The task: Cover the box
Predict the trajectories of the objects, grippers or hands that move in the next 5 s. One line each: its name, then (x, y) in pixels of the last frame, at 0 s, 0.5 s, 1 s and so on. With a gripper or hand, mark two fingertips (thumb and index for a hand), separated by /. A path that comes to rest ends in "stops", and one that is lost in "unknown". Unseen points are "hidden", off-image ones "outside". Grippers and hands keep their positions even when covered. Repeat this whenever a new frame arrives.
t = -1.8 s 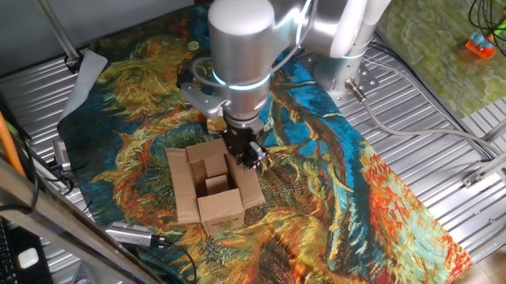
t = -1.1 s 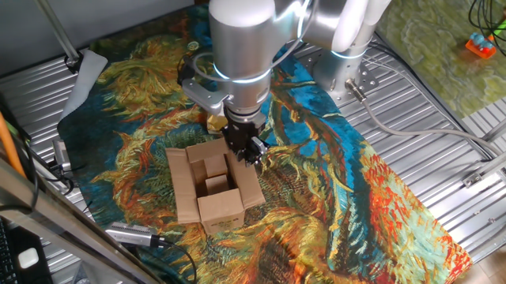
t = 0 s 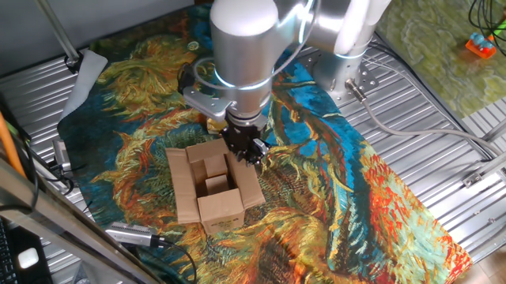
brown cardboard box: (215, 186) (215, 186) (215, 186) (212, 187) (206, 187) (200, 188) stops
gripper: (248, 164)/(242, 160) (259, 161)/(253, 157) (276, 157)/(270, 153) (268, 164)/(262, 160) (253, 168)/(247, 164) (247, 170)/(241, 166) (244, 164)/(238, 160) (238, 165)/(232, 160) (251, 158)/(245, 154) (258, 165)/(252, 160) (254, 169)/(248, 165)

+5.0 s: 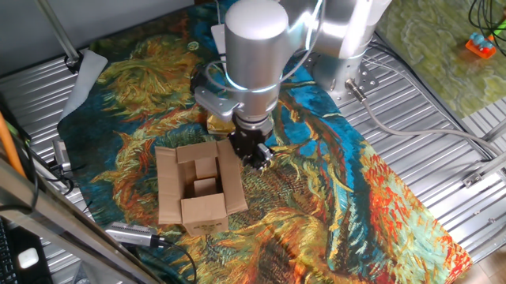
brown cardboard box: (201, 189) (198, 189) (195, 189) (190, 190) (188, 190) (190, 190) (190, 190) (192, 190) (197, 189) stops
gripper: (252, 170)/(246, 166) (241, 172)/(235, 168) (231, 172)/(226, 168) (224, 173)/(219, 168) (222, 177)/(216, 173) (217, 175)/(211, 171) (207, 178)/(206, 177) (207, 177)/(207, 177) (214, 183)/(208, 179) stops

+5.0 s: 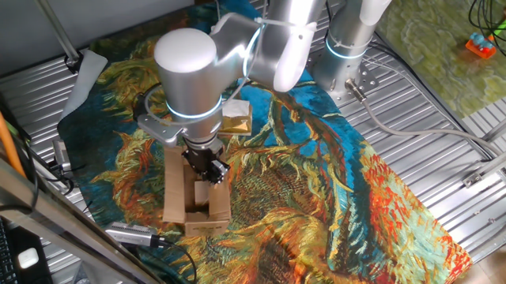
orange toy shovel with green handle: (487, 41) (480, 50) (472, 58) (469, 64) (474, 69) (478, 73) hidden hidden hidden hidden hidden
small blue toy: (480, 41) (473, 49) (465, 56) (462, 61) (470, 64) (477, 67) hidden hidden hidden hidden hidden
gripper: (213, 183)/(207, 179) (213, 173)/(207, 170) (220, 168)/(214, 164) (240, 178)/(234, 174) (247, 176)/(241, 172) stops

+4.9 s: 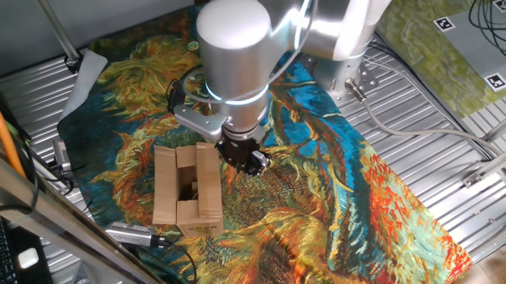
human hand: outside outside outside outside outside (459, 58)/(447, 63) (459, 60)/(448, 62) (476, 42)/(467, 39) outside (464, 61)/(455, 61) (463, 59)/(453, 61)
gripper: (247, 175)/(241, 172) (247, 176)/(241, 171) (247, 176)/(240, 172) (250, 177)/(237, 170) (235, 173)/(223, 167) (203, 168)/(195, 165) (169, 164)/(162, 161) (156, 165)/(149, 163) (153, 163)/(146, 161) (157, 165)/(143, 161) (161, 165)/(140, 159)

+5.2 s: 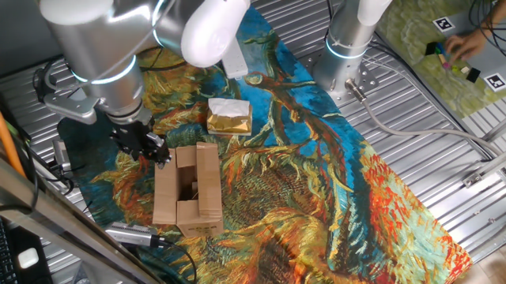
human hand: (462, 58)/(451, 61) (457, 48)/(448, 51) (452, 43)/(441, 43) (455, 34)/(443, 31) outside outside outside outside outside outside outside
gripper: (161, 166)/(139, 159) (161, 167)/(139, 158) (155, 166)/(134, 158) (158, 172)/(138, 163) (159, 180)/(140, 171) (163, 187)/(143, 177) (170, 189)/(151, 178) (177, 185)/(158, 174) (184, 181)/(166, 170) stops

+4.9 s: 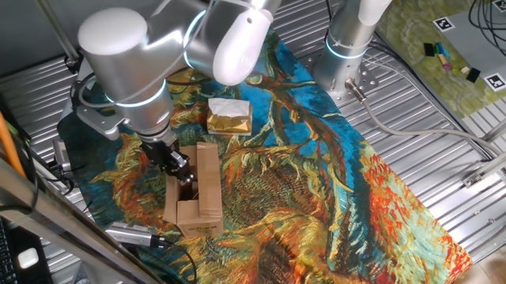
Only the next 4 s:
gripper: (184, 182)/(166, 170) (185, 180)/(166, 169) (184, 180)/(165, 171) (186, 178)/(165, 171) (190, 179)/(165, 171) (205, 187)/(178, 176) (214, 192)/(188, 180) (215, 196)/(189, 184) (209, 194)/(189, 184)

